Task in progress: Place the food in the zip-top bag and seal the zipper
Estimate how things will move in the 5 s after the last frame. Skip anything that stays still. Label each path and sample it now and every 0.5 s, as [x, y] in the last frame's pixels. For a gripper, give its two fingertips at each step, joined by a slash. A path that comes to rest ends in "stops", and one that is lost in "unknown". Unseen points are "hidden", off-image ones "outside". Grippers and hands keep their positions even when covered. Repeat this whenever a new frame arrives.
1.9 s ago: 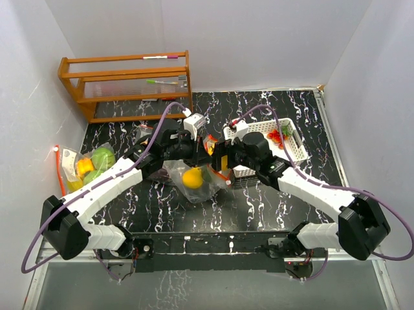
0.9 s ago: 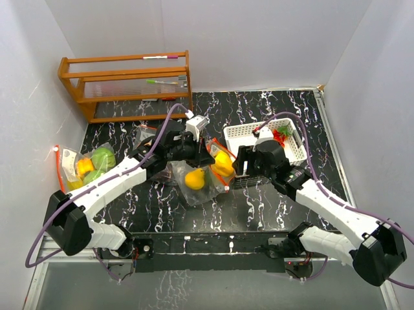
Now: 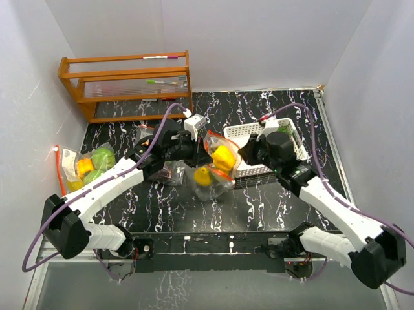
clear zip-top bag with orange zipper: [212, 166] [215, 156] [208, 161] [210, 165] stops
yellow bell pepper: [223, 158] [203, 156] [194, 166] [200, 170] stops
yellow pear: [203, 176] [201, 172] [193, 177] stops
bunch of red cherry tomatoes with green leaves: [280, 135] hidden hidden hidden [277, 134] [276, 134] [276, 133] [269, 132] [257, 131] [236, 149] [220, 159]
robot's left gripper: [213, 160]/[213, 160] [204, 150]/[205, 150] [202, 155]/[203, 155] [206, 159]/[207, 159] [207, 159]/[208, 159] [207, 159]/[208, 159] [206, 158]/[207, 159] [205, 157]/[205, 158] [206, 159]/[207, 159] stops
robot's right gripper: [239, 150]/[240, 150] [239, 145]/[240, 145] [240, 148]/[256, 145] [265, 137]/[283, 141] [272, 132]/[286, 137] [276, 130]/[288, 136] [279, 135]/[284, 137] [277, 127]/[278, 128] [259, 131]/[260, 131] [236, 152]/[237, 151] [223, 156]/[224, 156]

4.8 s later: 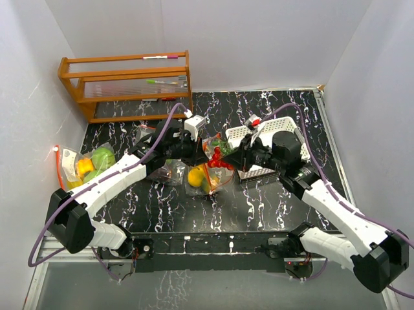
clear zip-top bag with orange zipper: [208, 166] [207, 167] [206, 168] [209, 168] [212, 167] [215, 163] [212, 156] [207, 150] [206, 151] [205, 154] [201, 169]
yellow bell pepper: [199, 172] [198, 172] [197, 172] [200, 171] [204, 170] [207, 169] [206, 165] [204, 162] [204, 163] [202, 166] [190, 182]
yellow pear: [196, 177] [194, 178] [193, 179] [197, 182] [200, 184] [204, 185] [207, 180] [211, 174] [211, 175] [208, 178] [190, 192]
green-orange mango: [210, 183] [208, 183] [207, 184] [210, 186] [213, 187] [216, 186] [216, 180] [215, 174] [215, 174] [213, 175] [200, 182]
bunch of red cherry tomatoes with green leaves: [220, 157] [219, 163] [218, 169] [220, 170] [221, 171] [222, 167] [218, 161] [214, 154] [212, 154] [209, 157] [202, 177]
robot's left gripper: [208, 159]/[209, 160] [209, 160]/[210, 160] [210, 159]/[210, 160] [211, 159]/[212, 159] [215, 157]/[215, 157] [203, 160]/[214, 172] [195, 169]/[206, 180] [207, 173]/[224, 186] [202, 167]/[224, 175] [209, 166]/[210, 166] [182, 162]/[183, 162]
robot's right gripper: [222, 158]/[222, 157] [216, 164]/[217, 163] [213, 170]/[223, 164] [221, 158]/[233, 152] [229, 166]/[230, 166] [233, 151]/[234, 151] [222, 135]/[224, 136] [217, 132]/[218, 133] [215, 133]/[216, 133] [215, 134]/[216, 134] [230, 146]/[231, 147]

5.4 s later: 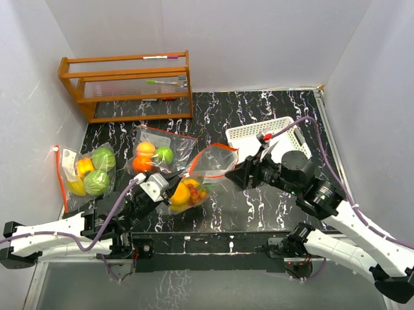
clear zip-top bag with orange zipper: [198, 180] [196, 190] [188, 194] [180, 194] [175, 196] [174, 196] [173, 196] [173, 196] [173, 196] [166, 201] [158, 206]
yellow bell pepper: [180, 194] [182, 203] [174, 207] [169, 206] [168, 207] [168, 207] [168, 207] [167, 206] [167, 206] [157, 216] [146, 230]
yellow pear: [177, 203] [177, 213] [170, 217] [162, 217] [161, 217] [160, 217] [160, 217] [160, 217] [160, 217] [151, 224] [142, 234]
green-orange mango: [190, 187] [191, 197] [185, 200] [175, 198] [172, 197] [172, 197] [171, 197] [171, 197] [171, 197] [162, 204] [154, 210]
bunch of red cherry tomatoes with green leaves: [197, 192] [200, 202] [194, 205] [187, 204] [185, 204] [184, 204] [184, 204] [184, 204] [184, 204] [175, 209] [164, 218]
robot's left gripper: [186, 170]/[187, 171] [193, 184]/[194, 185] [178, 180]/[179, 181] [169, 182]/[170, 183] [167, 183]/[168, 183] [165, 183]/[166, 183] [165, 183]/[166, 183] [164, 182]/[165, 183] [165, 182]/[166, 183] [160, 182]/[161, 183] [161, 180]/[166, 184]
robot's right gripper: [225, 173]/[234, 166] [222, 175]/[233, 149] [200, 180]/[201, 150] [192, 183]/[189, 153] [168, 199]/[163, 175] [164, 185]/[163, 175] [163, 189]/[162, 179] [163, 189]/[162, 177] [162, 182]/[162, 180] [163, 179]/[163, 177] [170, 176]/[170, 173]

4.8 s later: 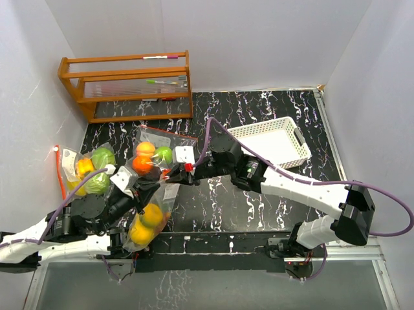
clear zip-top bag with orange zipper: [157, 207] [160, 205] [164, 203] [165, 203] [165, 203] [163, 204] [161, 202] [158, 195] [155, 188] [171, 177] [192, 173]
yellow bell pepper: [142, 232] [151, 227] [153, 222] [154, 223] [153, 222] [153, 222] [150, 219] [143, 213] [136, 206] [165, 198] [199, 192]
yellow pear: [138, 235] [147, 232] [150, 226] [150, 227] [149, 226] [149, 225] [146, 222] [139, 215] [132, 208] [159, 199] [187, 187]
green-orange mango: [151, 215] [159, 203] [161, 211] [161, 212] [160, 212] [160, 210] [158, 207] [154, 201] [149, 195] [172, 184] [201, 170]
bunch of red cherry tomatoes with green leaves: [162, 218] [167, 218] [172, 212] [172, 212] [171, 212] [171, 212] [169, 209] [164, 204] [159, 199] [181, 186] [206, 175]
robot's left gripper: [159, 182]/[160, 183] [165, 174]/[181, 189] [172, 171]/[180, 180] [170, 173]/[177, 180] [177, 180]/[180, 183] [171, 179]/[172, 180] [164, 177]/[165, 178] [152, 168]/[153, 169] [147, 163]/[148, 163] [187, 150]/[188, 151] [178, 134]/[202, 144]
robot's right gripper: [166, 179]/[165, 176] [171, 174]/[171, 172] [172, 178]/[171, 175] [173, 179]/[173, 176] [174, 179]/[174, 177] [173, 180]/[173, 178] [174, 178]/[174, 176] [190, 173]/[191, 170] [199, 172]/[202, 162] [203, 160]/[219, 143] [227, 146]/[251, 139]

